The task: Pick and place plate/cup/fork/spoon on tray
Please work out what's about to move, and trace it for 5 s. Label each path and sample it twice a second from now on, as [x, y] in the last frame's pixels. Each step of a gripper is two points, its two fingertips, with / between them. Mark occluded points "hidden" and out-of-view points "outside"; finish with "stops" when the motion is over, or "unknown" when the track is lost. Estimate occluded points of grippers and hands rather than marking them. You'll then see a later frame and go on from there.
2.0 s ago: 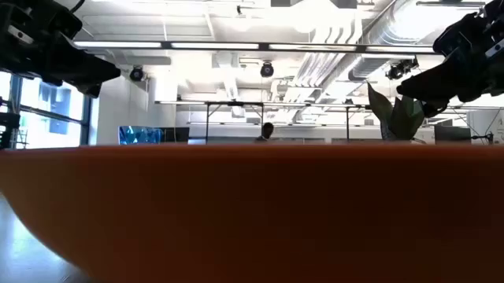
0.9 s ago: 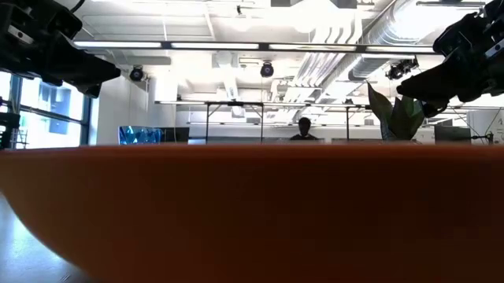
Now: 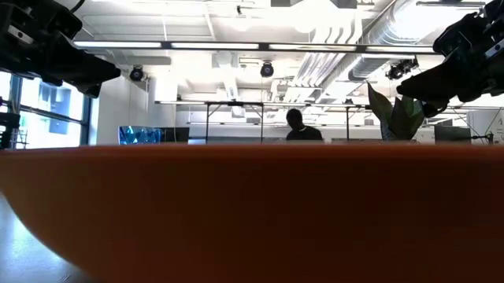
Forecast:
robot's left gripper: [118, 72]/[114, 69] [118, 72]/[114, 69] [118, 72]/[114, 69] [122, 52]/[118, 46] [126, 22]/[123, 14] [125, 6]/outside [126, 4]/outside outside [157, 20]/[158, 18] [156, 62]/[158, 61] [160, 98]/[162, 97]
robot's right gripper: [402, 87]/[398, 91] [402, 87]/[398, 91] [402, 87]/[398, 91] [402, 87]/[398, 91] [398, 71]/[396, 77] [391, 52]/[389, 59] [394, 20]/[391, 27] [393, 21]/[390, 28] [391, 25]/[389, 32] stops

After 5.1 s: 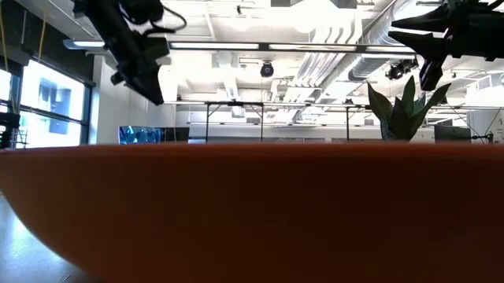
blue patterned cup: [140, 155] [140, 155] [140, 155] [140, 155] [140, 155] [140, 155] [138, 154] [154, 132] [187, 96] [202, 95] [202, 123]
robot's left gripper: [160, 105]/[162, 104] [157, 120]/[159, 119] [149, 123]/[152, 122] [149, 123]/[152, 122] [149, 123]/[151, 122] [147, 134]/[150, 133] [147, 139]/[148, 139] [161, 120]/[161, 120] [194, 77]/[195, 77] [208, 71]/[208, 71] [202, 114]/[201, 114]

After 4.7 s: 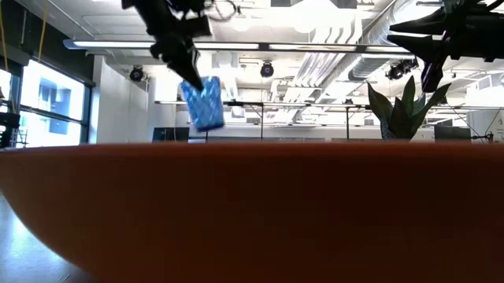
blue patterned cup: [203, 104] [202, 135] [201, 138] [202, 145] [200, 150] stops
robot's left gripper: [202, 92]/[202, 92] [202, 122]/[202, 122] [204, 124]/[204, 124] [206, 132]/[206, 132] [205, 136]/[205, 136] [205, 136]/[205, 136] [206, 119]/[206, 119] [203, 76]/[205, 74] [201, 68]/[203, 66] stops
robot's right gripper: [389, 29]/[387, 36] [389, 32]/[387, 39] [389, 32]/[387, 39] [389, 32]/[387, 39] [389, 32]/[387, 39] [389, 32]/[387, 39] [391, 21]/[389, 28] outside outside/[401, 2] [421, 44]/[426, 50] [464, 89]/[473, 93]

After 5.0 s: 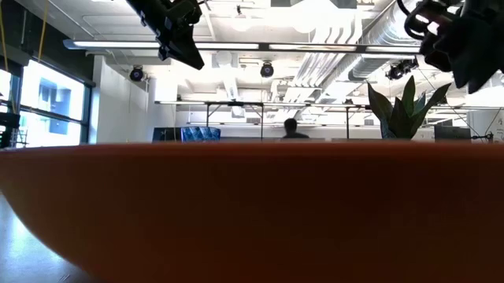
robot's right gripper: [464, 89]/[473, 93] outside outside outside outside outside outside outside [491, 157]/[491, 157] [414, 110]/[414, 110] [384, 88]/[384, 88]

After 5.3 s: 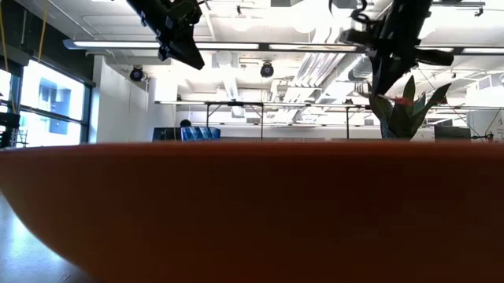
fork with red handle: [383, 97] [381, 127] hidden hidden hidden hidden hidden hidden hidden hidden hidden
robot's left gripper: [202, 68]/[203, 66] [202, 68]/[203, 66] [202, 68]/[203, 66] [201, 69]/[203, 66] [201, 69]/[203, 66] [201, 69]/[203, 66] [201, 69]/[203, 66] [201, 69]/[203, 66] [201, 69]/[203, 66] [199, 62]/[201, 59] [198, 38]/[200, 35]
robot's right gripper: [375, 98]/[375, 98] [369, 128]/[369, 128] [365, 160]/[365, 160] [367, 177]/[367, 177] [369, 178]/[369, 178] [372, 186]/[372, 186] [368, 187]/[374, 186] [364, 182]/[374, 181] [366, 182]/[376, 181] [368, 176]/[378, 175] [344, 126]/[353, 129]

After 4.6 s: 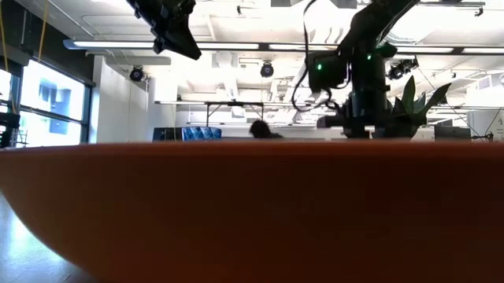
robot's left gripper: [199, 58]/[200, 56] [199, 33]/[200, 29] outside outside outside [195, 58]/[197, 50] [184, 104]/[187, 99] [189, 104]/[196, 93] [204, 132]/[214, 122] [196, 160]/[205, 153] [195, 177]/[205, 172]
robot's right gripper: [365, 169]/[375, 169] [337, 112]/[345, 116] [318, 56]/[325, 64] [314, 46]/[321, 55] [315, 45]/[320, 54] [316, 44]/[321, 53] stops

